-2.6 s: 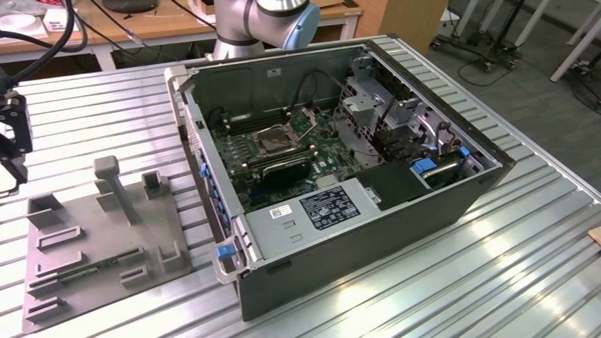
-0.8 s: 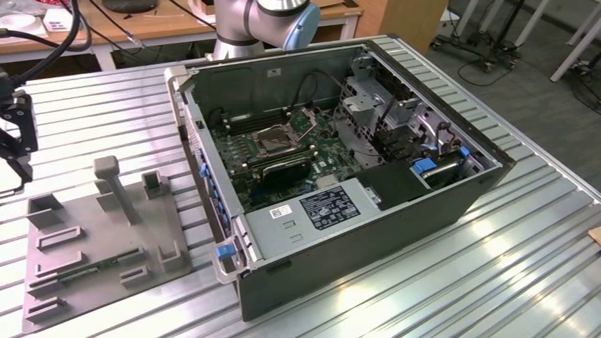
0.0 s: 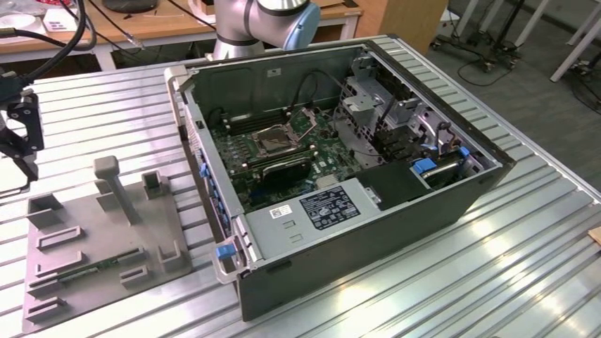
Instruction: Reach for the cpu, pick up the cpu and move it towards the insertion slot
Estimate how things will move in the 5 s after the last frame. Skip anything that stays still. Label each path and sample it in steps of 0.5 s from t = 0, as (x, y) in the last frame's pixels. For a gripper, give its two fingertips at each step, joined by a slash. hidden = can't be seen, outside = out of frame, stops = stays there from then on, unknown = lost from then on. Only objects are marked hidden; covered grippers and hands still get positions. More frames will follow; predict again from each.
silver square CPU: (4, 180) (3, 179) (3, 178) (4, 178) (8, 178) (14, 177) (22, 176) (30, 174) (42, 171) (56, 168) (68, 165)
black two-finger gripper: (0, 192)/(33, 179) (0, 190)/(32, 179) (0, 190)/(32, 178) (0, 190)/(33, 178) (0, 189)/(37, 177) (0, 187)/(43, 176) (1, 186)/(50, 175) (9, 184)/(58, 173) (20, 182)/(69, 170) (36, 179)/(83, 167) (48, 176)/(94, 164)

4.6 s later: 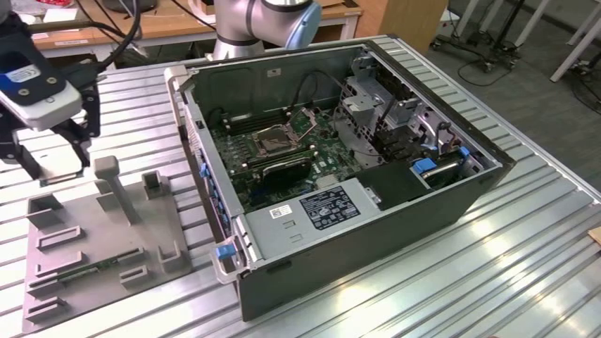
silver square CPU: (59, 167) (71, 164) (75, 163) (74, 162) (73, 161) (73, 159) (75, 157) (82, 155) (88, 154) (95, 152) (102, 150)
black two-finger gripper: (39, 178)/(85, 166) (51, 175)/(96, 164) (55, 173)/(100, 162) (54, 173)/(100, 161) (54, 171)/(100, 160) (53, 169)/(99, 158) (55, 167)/(101, 156) (62, 166)/(107, 154) (69, 164)/(114, 153) (76, 162)/(120, 152) (82, 161)/(126, 151)

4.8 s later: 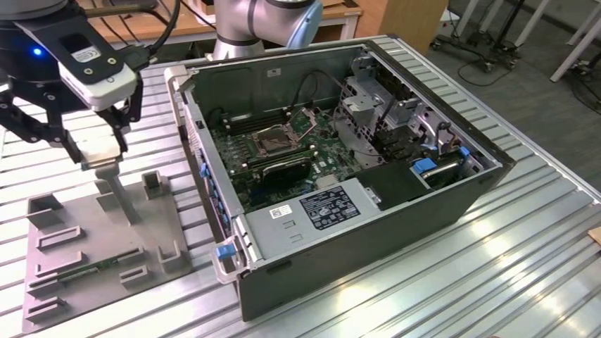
silver square CPU: (100, 151) (106, 149) (112, 148) (116, 146) (125, 145) (133, 143) (140, 142) (147, 140) (153, 139) (158, 138) (166, 137)
black two-finger gripper: (80, 161)/(124, 151) (86, 160)/(129, 150) (92, 159)/(134, 148) (98, 158)/(140, 147) (106, 156)/(148, 146) (114, 154)/(155, 144) (121, 153)/(161, 143) (128, 151)/(167, 141) (134, 150)/(174, 140) (141, 149)/(180, 139) (148, 147)/(187, 137)

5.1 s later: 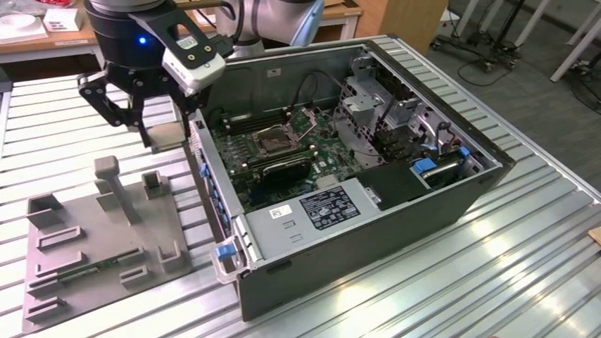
silver square CPU: (167, 136) (174, 134) (180, 132) (186, 132) (192, 131) (197, 129) (202, 128) (207, 127) (212, 126) (217, 124) (222, 123)
black two-finger gripper: (149, 146)/(188, 137) (156, 145)/(193, 135) (163, 144)/(200, 133) (169, 142)/(205, 132) (175, 141)/(210, 131) (180, 139)/(215, 129) (185, 138)/(221, 128) (190, 136)/(226, 127) (196, 135)/(231, 126) (201, 134)/(236, 124) (207, 132)/(241, 123)

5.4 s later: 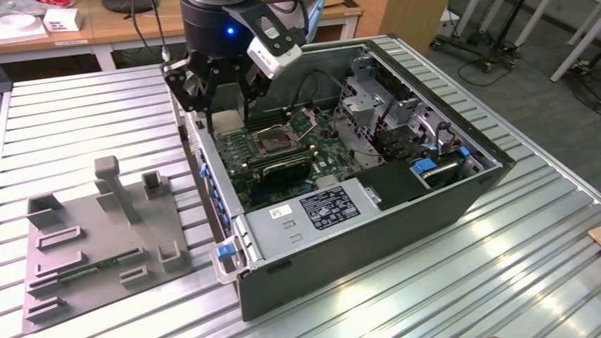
silver square CPU: (226, 122) (232, 121) (237, 120) (243, 119) (248, 118) (253, 117) (256, 116) stops
black two-finger gripper: (211, 131)/(245, 122) (217, 130)/(250, 121) (222, 129)/(256, 120) (228, 128)/(261, 119) (233, 127)/(266, 118) (238, 126)/(270, 117) (241, 126)/(273, 116) stops

